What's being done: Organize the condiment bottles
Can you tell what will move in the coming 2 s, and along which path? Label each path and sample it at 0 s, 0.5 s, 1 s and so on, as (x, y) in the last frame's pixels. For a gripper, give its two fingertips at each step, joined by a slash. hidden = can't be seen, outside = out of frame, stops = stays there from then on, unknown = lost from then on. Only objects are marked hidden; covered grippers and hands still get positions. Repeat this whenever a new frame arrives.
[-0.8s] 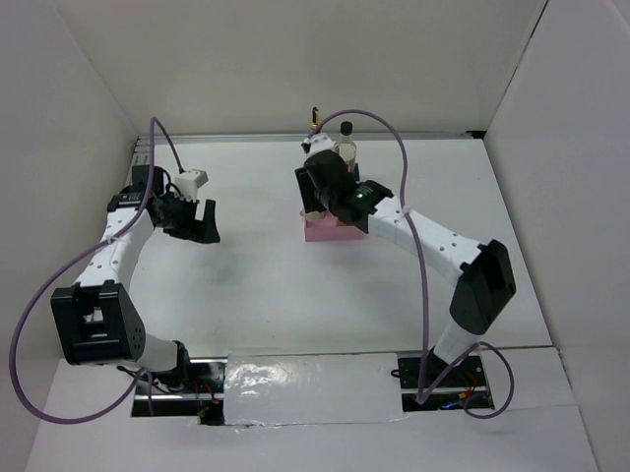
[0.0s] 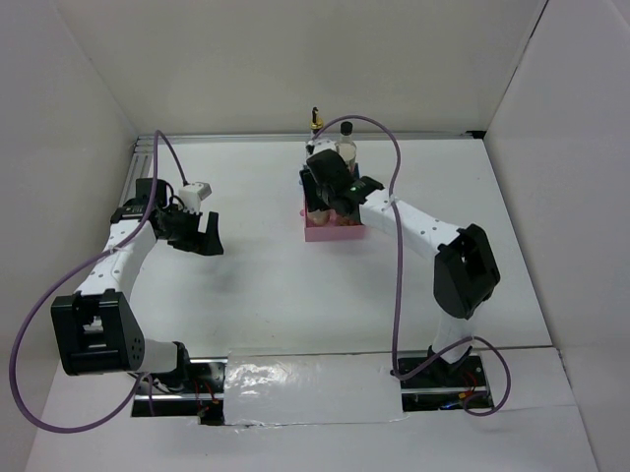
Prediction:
robot's right gripper: (311, 201)/(328, 196) (308, 205)/(325, 201) (304, 209)/(331, 203) (298, 196)/(330, 188) (383, 157)/(415, 159)

